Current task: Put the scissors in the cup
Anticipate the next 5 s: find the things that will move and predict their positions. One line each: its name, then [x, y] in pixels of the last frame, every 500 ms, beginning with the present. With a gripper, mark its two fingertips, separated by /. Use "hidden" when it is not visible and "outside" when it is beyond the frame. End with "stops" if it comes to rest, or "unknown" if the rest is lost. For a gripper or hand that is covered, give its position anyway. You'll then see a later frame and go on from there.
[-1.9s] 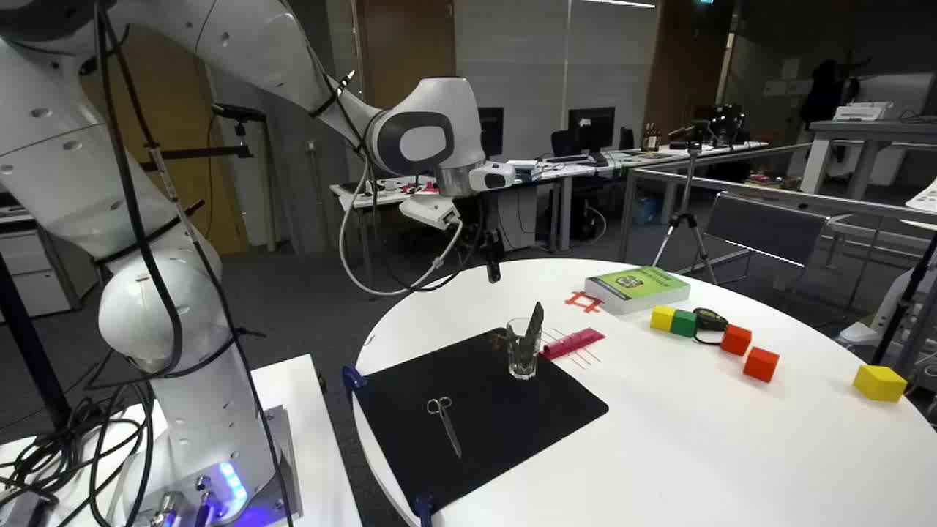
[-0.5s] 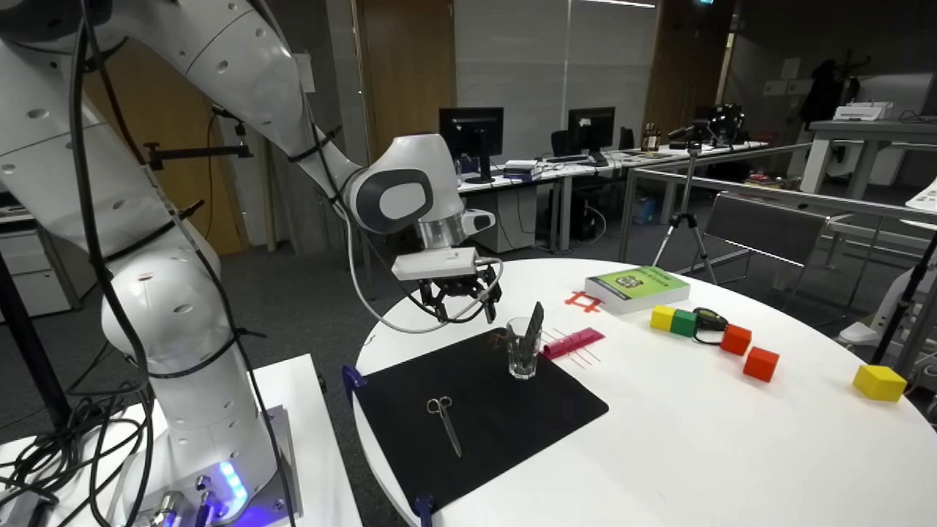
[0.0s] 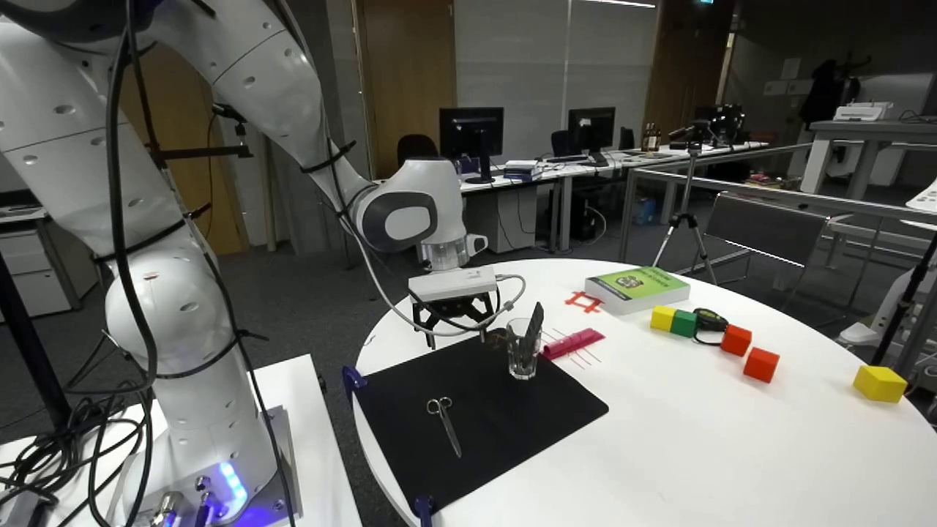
gripper: [482, 339]/[438, 347] [477, 345]/[432, 354] [458, 370]/[419, 383] [461, 382]/[428, 400] [459, 397]/[425, 417] [455, 407]/[419, 426] [459, 406]/[423, 426] [457, 407]/[421, 425] [457, 401]/[421, 419] [458, 402]/[436, 414] [454, 405]/[448, 408]

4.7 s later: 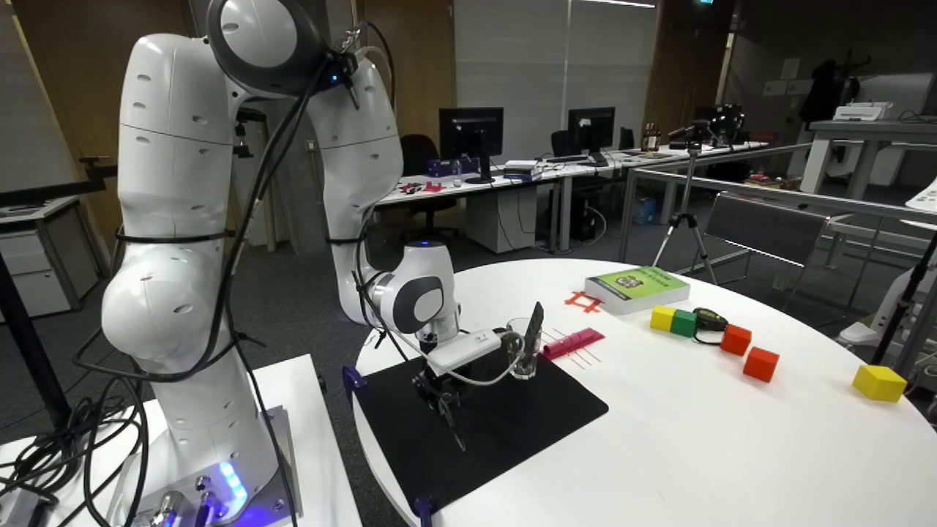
small metal scissors: [449, 420] [455, 419] [471, 396] [493, 361] [514, 327] [513, 320] [505, 323] [505, 323] [512, 310] [524, 294] [534, 306]
gripper: [456, 403]/[441, 412] [454, 405]/[448, 408] [458, 397]/[452, 401] [475, 361]/[469, 365] [506, 316]/[499, 321] [520, 303]/[514, 309] [507, 316]/[502, 322] [509, 318]/[503, 323] [512, 309]/[507, 315] [529, 289]/[525, 295] [536, 304]/[532, 309]

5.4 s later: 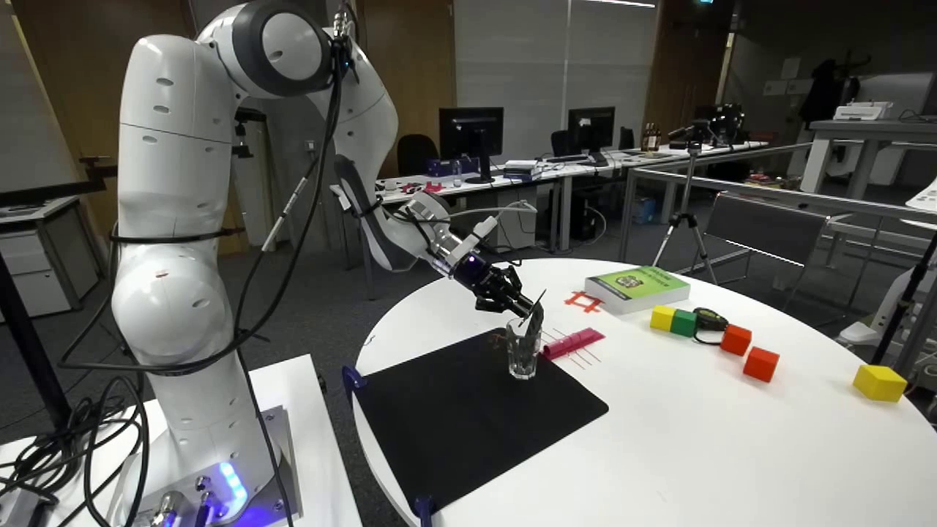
small metal scissors: [530, 313] [531, 312] [532, 313] [533, 314] [534, 316] [531, 325] [529, 334] stops
gripper: [533, 309]/[529, 314] [533, 308]/[529, 313] [536, 308]/[533, 313] [538, 310]/[535, 315] [536, 312]/[533, 317] [535, 314]/[530, 323] [536, 305]/[521, 328] [534, 301]/[515, 328] [521, 291]/[491, 315] [506, 272]/[469, 289] [509, 268]/[467, 276]

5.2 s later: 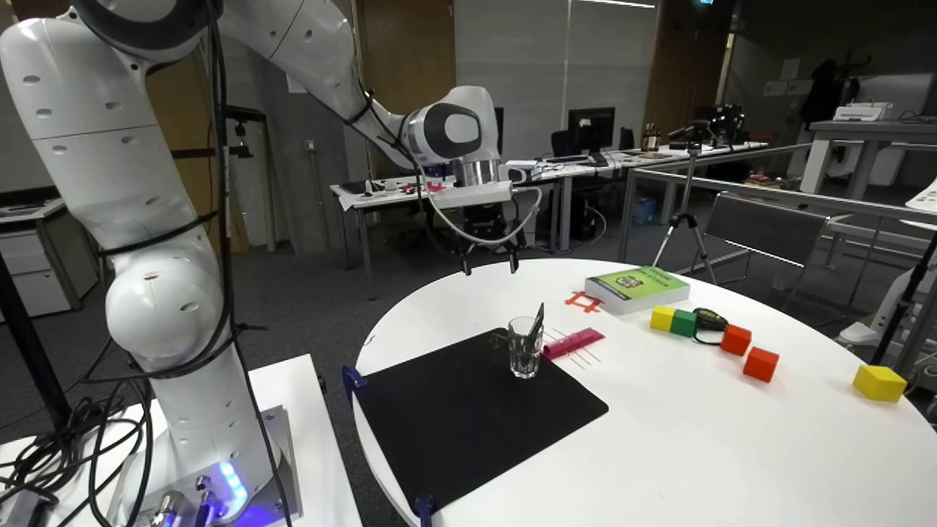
gripper: [515, 273]/[473, 275] [549, 281]/[506, 272] [579, 305]/[536, 294] [578, 307]/[535, 298] [591, 309]/[549, 300] [609, 317]/[564, 308] [601, 329]/[558, 319] [592, 334]/[550, 322] [593, 337]/[550, 328] [591, 339]/[547, 330] [577, 342]/[535, 331]

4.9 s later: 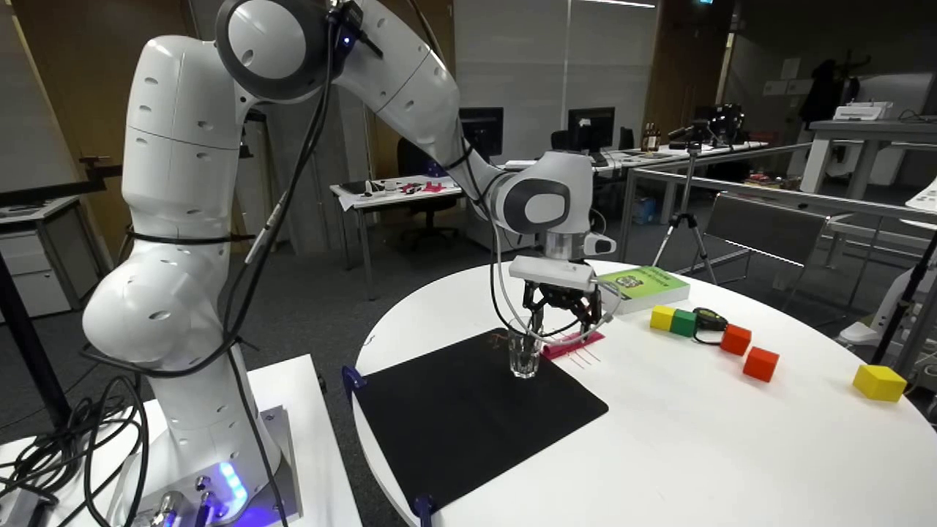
gripper: [583, 341]/[540, 331] [561, 344]/[522, 330] [553, 345]/[515, 329] [543, 342]/[509, 322] [539, 339]/[508, 318] [543, 330]/[519, 306] [551, 321]/[529, 296] [542, 304]/[520, 280] [522, 293]/[495, 273] [504, 307]/[467, 296] [508, 305]/[467, 304]

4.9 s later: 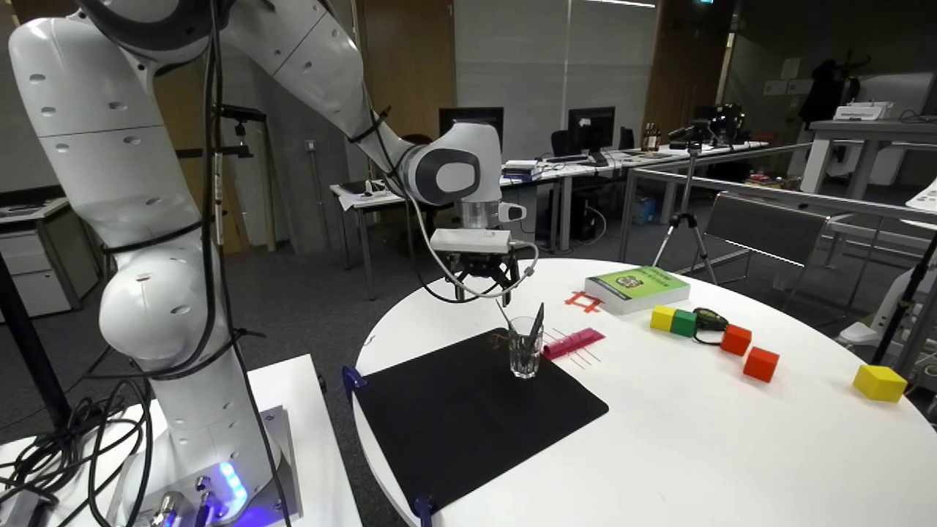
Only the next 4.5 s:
gripper: [505, 306]/[465, 302] [518, 303]/[477, 309] [528, 295]/[492, 307] [541, 284]/[508, 302] [566, 270]/[536, 296] [568, 265]/[539, 292] [552, 281]/[517, 298] [520, 282]/[484, 283] [496, 268]/[462, 261] [479, 275]/[445, 261]

